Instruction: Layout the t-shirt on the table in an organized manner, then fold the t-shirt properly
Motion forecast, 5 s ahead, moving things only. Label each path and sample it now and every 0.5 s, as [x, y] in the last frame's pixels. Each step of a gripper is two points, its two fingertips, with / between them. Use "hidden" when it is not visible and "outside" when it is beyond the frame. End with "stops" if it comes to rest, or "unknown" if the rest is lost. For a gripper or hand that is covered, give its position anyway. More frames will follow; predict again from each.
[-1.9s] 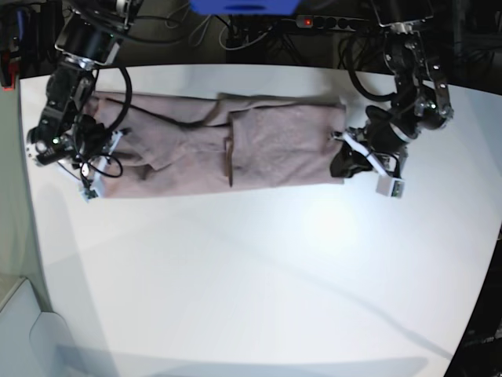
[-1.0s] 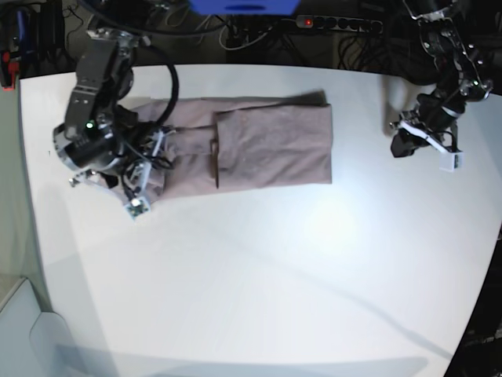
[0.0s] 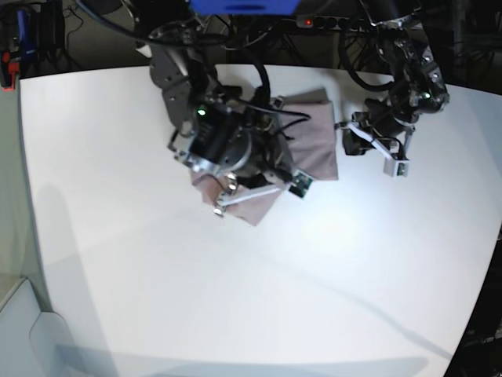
mauve t-shirt: [264, 151] [271, 146] [273, 144] [278, 143] stops
robot's left gripper: [350, 153]/[347, 153] [350, 153]/[348, 153] [359, 150]/[356, 150] [426, 143]/[423, 143] [439, 139]/[437, 139] [439, 139]/[437, 139] [438, 131]/[435, 132] [436, 122]/[434, 122] [439, 120]/[436, 121] [442, 134]/[439, 134] [440, 132]/[437, 132]
robot's right gripper: [279, 167]/[276, 171] [316, 140]/[315, 144] [324, 144]/[314, 171] [291, 162]/[276, 186] [286, 150]/[272, 172] [289, 166]/[288, 167] [326, 166]/[325, 168] [365, 169]/[360, 181] [315, 215]/[301, 231] [229, 170]/[228, 170] [309, 109]/[308, 110]

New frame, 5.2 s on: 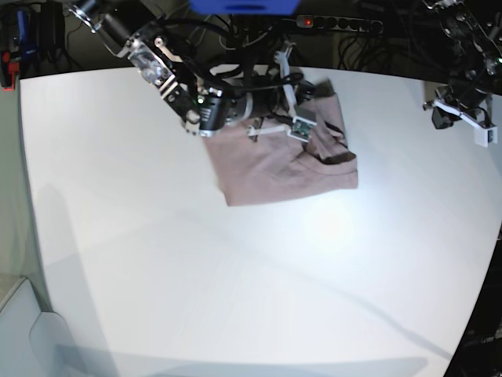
mauve t-shirt: [281, 145] [281, 145] [282, 145] [282, 145] [281, 146] [278, 148] [272, 151] [260, 150] [248, 150] [218, 147] [201, 140]
robot's left gripper: [439, 126]/[436, 127] [441, 135]/[427, 137] [367, 141]/[343, 135] [358, 137]/[328, 135] [339, 146]/[307, 151] [332, 151]/[297, 156] [328, 159]/[296, 165] [320, 155]/[314, 157] [287, 177]/[283, 175] [227, 194]/[225, 189] [190, 181]/[190, 175]
robot's right gripper: [312, 91]/[311, 92] [272, 126]/[270, 130] [248, 116]/[237, 132] [238, 112]/[228, 128] [237, 112]/[227, 128] [226, 121]/[215, 137] [225, 121]/[214, 137] [226, 118]/[215, 134] [172, 130]/[158, 141] [114, 127]/[99, 134] [105, 121]/[89, 127]

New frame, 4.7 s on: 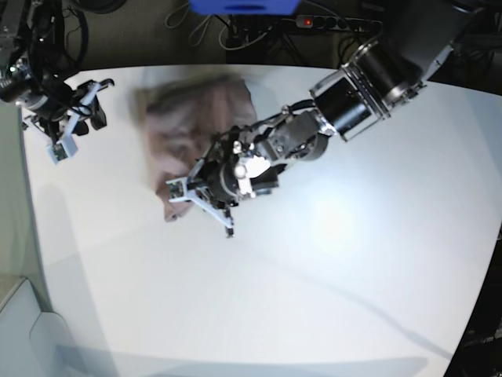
mauve t-shirt: [203, 141] [200, 140] [204, 141] [206, 146] [206, 153] [207, 154] [207, 156] [207, 156] [207, 156] [204, 158] [204, 159]
robot's left gripper: [203, 186]/[203, 181] [190, 182]/[191, 177] [191, 189]/[198, 173] [199, 224]/[205, 203] [192, 234]/[198, 212] [197, 235]/[203, 213] [262, 318]/[249, 296] [423, 224]/[423, 224] [493, 136]/[493, 136] [479, 126]/[478, 125] [454, 107]/[454, 107]
robot's right gripper: [105, 125]/[90, 131] [105, 115]/[90, 121] [105, 116]/[90, 122] [107, 115]/[91, 121] [108, 115]/[92, 120] [108, 115]/[92, 121] [121, 130]/[107, 135] [231, 160]/[230, 161] [253, 173]/[252, 174] [256, 160]/[255, 161] [223, 151]/[222, 151]

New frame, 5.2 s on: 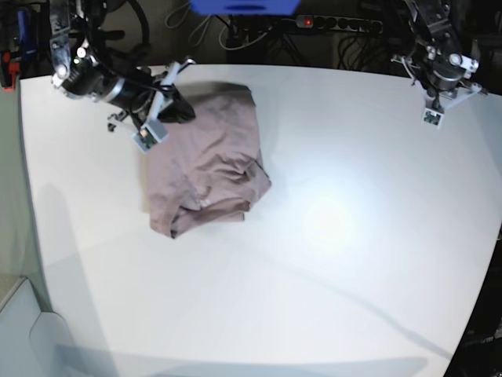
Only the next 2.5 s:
robot's left gripper: [431, 87]/[431, 87] [378, 44]/[378, 44] outside outside [341, 15]/[341, 15] [341, 18]/[341, 18]
robot's right gripper: [191, 114]/[190, 115] [156, 53]/[155, 53] [164, 4]/[163, 4] outside [155, 4]/[154, 4] [157, 3]/[156, 3]

